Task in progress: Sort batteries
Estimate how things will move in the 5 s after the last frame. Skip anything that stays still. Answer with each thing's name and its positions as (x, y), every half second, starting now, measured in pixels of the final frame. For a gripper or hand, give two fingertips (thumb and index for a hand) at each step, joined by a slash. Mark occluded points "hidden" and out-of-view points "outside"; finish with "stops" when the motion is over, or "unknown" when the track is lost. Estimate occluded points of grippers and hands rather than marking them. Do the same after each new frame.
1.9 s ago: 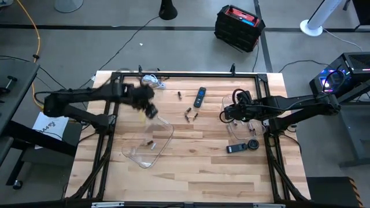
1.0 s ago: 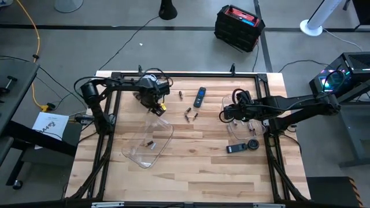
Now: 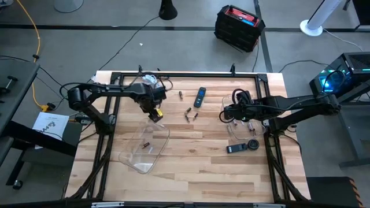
clear plastic tray: (145, 147) (143, 153) (145, 154) (145, 156) (146, 161) stops
black battery: (146, 145) (144, 145) (145, 142) (145, 144) (145, 147) (145, 151) stops
silver battery: (150, 150) (150, 157) (151, 160) (152, 161) (152, 164) stops
robot's left gripper: (150, 113)/(154, 117) (153, 115)/(157, 120) (151, 115)/(154, 120) (151, 117)/(154, 122) (153, 117)/(156, 122) (150, 114)/(153, 119) (150, 119)/(152, 122) (158, 114)/(158, 114) (144, 145)/(144, 146) (148, 144)/(146, 151) (177, 95)/(181, 102)
robot's right gripper: (226, 107)/(233, 106) (226, 107)/(232, 106) (226, 108)/(232, 106) (226, 108)/(232, 106) (226, 108)/(232, 106) (226, 108)/(232, 106) (226, 108)/(232, 106) (225, 108)/(231, 106) (225, 108)/(231, 106) (224, 109)/(230, 107) (212, 107)/(216, 105)

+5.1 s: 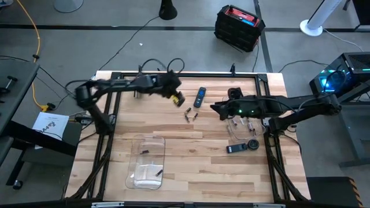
robot's left gripper: (178, 93)/(182, 97) (179, 93)/(185, 95) (179, 94)/(184, 94) (182, 101)/(183, 101) (172, 104)/(173, 105) (145, 145)/(145, 146) (149, 144)/(149, 151) (158, 104)/(161, 112) stops
robot's right gripper: (211, 106)/(215, 103) (211, 104)/(215, 102) (211, 104)/(215, 102) (211, 105)/(215, 102) (211, 106)/(214, 103) (211, 109)/(214, 106) (201, 113)/(204, 110) (187, 119)/(192, 119) (193, 113)/(200, 112) (194, 115)/(198, 115) (194, 118)/(198, 118)

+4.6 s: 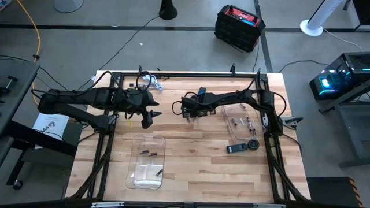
clear plastic tray: (146, 162) (146, 162) (146, 162) (146, 162) (146, 162) (146, 162) (146, 162) (146, 162) (153, 162) (165, 161) (168, 160)
black battery: (145, 152) (145, 152) (145, 152) (145, 152) (145, 152) (145, 152) (145, 152) (145, 152) (150, 152) (163, 150) (166, 150)
silver battery: (152, 165) (152, 165) (152, 165) (152, 165) (152, 165) (152, 165) (152, 165) (152, 165) (156, 163) (162, 161) (164, 161)
black and copper battery: (159, 173) (159, 173) (159, 173) (159, 173) (159, 173) (159, 173) (159, 173) (159, 173) (164, 171) (172, 169) (174, 168)
black and copper battery: (153, 154) (153, 154) (153, 154) (153, 154) (153, 154) (153, 153) (153, 153) (153, 153) (158, 152) (168, 152) (171, 152)
black and copper battery: (195, 116) hidden hidden hidden (158, 146) (160, 155) (161, 160) (162, 160) (165, 159) (172, 157) (178, 159)
robot's left gripper: (159, 105)/(161, 113) (159, 106)/(161, 114) (158, 102)/(160, 110) (154, 94)/(158, 101) (157, 91)/(161, 98) (157, 91)/(161, 97) (140, 134)/(140, 135) (118, 156)/(118, 156) (129, 160)/(129, 160) (155, 146)/(155, 146) (169, 109)/(169, 109)
robot's right gripper: (193, 114)/(198, 114) (194, 118)/(198, 118) (200, 113)/(201, 113) (172, 133)/(172, 133) (160, 148)/(160, 148) (158, 147)/(159, 142) (187, 111)/(188, 108) (204, 102)/(204, 102) (213, 108)/(213, 108) (225, 131)/(225, 131) (223, 133)/(223, 133)

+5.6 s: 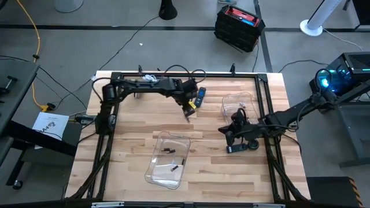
human hand: outside outside outside outside outside outside outside (136, 188)/(129, 180) (130, 191)/(123, 183) stops
robot's left gripper: (187, 103)/(190, 108) (186, 107)/(189, 112) (184, 103)/(184, 104) (157, 150)/(157, 151) (172, 139)/(170, 147) (162, 79)/(167, 82) (156, 71)/(160, 74) (151, 71)/(151, 71) (146, 73)/(146, 73) (142, 77)/(142, 77) (154, 78)/(154, 78)
robot's right gripper: (219, 130)/(219, 130) (219, 128)/(219, 128) (220, 127)/(220, 127) (220, 127)/(220, 127) (219, 128)/(219, 128) (219, 125)/(219, 125) (218, 121)/(218, 121) (217, 120)/(217, 120) (218, 118)/(218, 118) stops

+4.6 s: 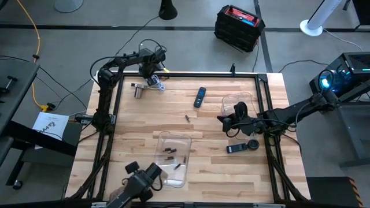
silver battery: (166, 159) (170, 160) (174, 160) (178, 161) (178, 161) (180, 161) stops
black and copper battery: (177, 167) (179, 167) (181, 167) (183, 166) (183, 166) (184, 166) stops
black and copper battery: (184, 159) (186, 159) (187, 158) (188, 157) (188, 157) (189, 156) stops
black and copper battery: (166, 78) (169, 82) (172, 86) (175, 91) stops
black and copper battery: (160, 77) hidden hidden hidden (164, 77) (164, 77) hidden hidden hidden hidden (168, 79)
coiled white cable: (155, 83) (160, 87) (164, 91) (169, 96) stops
metal cylindrical fitting: (139, 90) (143, 93) (147, 96) (151, 98) stops
human hand: (128, 194)/(123, 186) (130, 194)/(124, 186) (131, 193)/(125, 186) (133, 193)/(126, 185) (123, 192)/(116, 184) (129, 189)/(123, 181) (131, 188)/(125, 180) (131, 187)/(125, 179) (133, 191)/(127, 183) (132, 188)/(126, 180) (127, 187)/(121, 180)
robot's left gripper: (145, 77)/(145, 77) (155, 79)/(155, 79) (158, 89)/(158, 89) (164, 73)/(164, 73) (158, 68)/(158, 68) (159, 74)/(159, 74) (166, 76)/(166, 76) (164, 76)/(164, 76) (166, 83)/(166, 83) (170, 72)/(170, 72) (168, 71)/(168, 71)

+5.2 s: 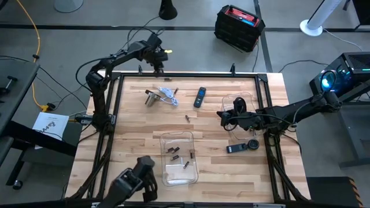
black and copper battery: (175, 91) (175, 91) (175, 91) (175, 91) (175, 91) (175, 91) (175, 91) (177, 92) (179, 93) (182, 94) (184, 94)
black and copper battery: (168, 79) (168, 79) (168, 79) hidden hidden hidden hidden hidden hidden hidden (169, 101)
coiled white cable: (169, 96) (169, 96) (169, 96) (169, 96) (169, 96) (169, 96) (169, 96) (168, 98) (164, 101) (158, 104) (156, 106)
metal cylindrical fitting: (151, 98) (151, 98) (151, 98) (151, 98) (151, 98) (151, 98) (151, 98) (151, 98) (149, 99) (144, 101) (142, 101)
human hand: (125, 187)/(119, 180) (127, 185)/(120, 178) (135, 185)/(129, 177) (136, 187)/(131, 179) (136, 188)/(131, 181) (137, 187)/(131, 180) (139, 192)/(133, 185) (143, 200)/(137, 194) (147, 205)/(141, 199) outside outside
robot's left gripper: (163, 67)/(163, 67) (161, 74)/(161, 74) (169, 74)/(169, 74) (169, 75)/(169, 75) (169, 78)/(169, 78) (169, 78)/(169, 78) (167, 81)/(167, 81) (173, 88)/(173, 88) (170, 96)/(170, 96) (165, 100)/(165, 100) (169, 90)/(169, 90)

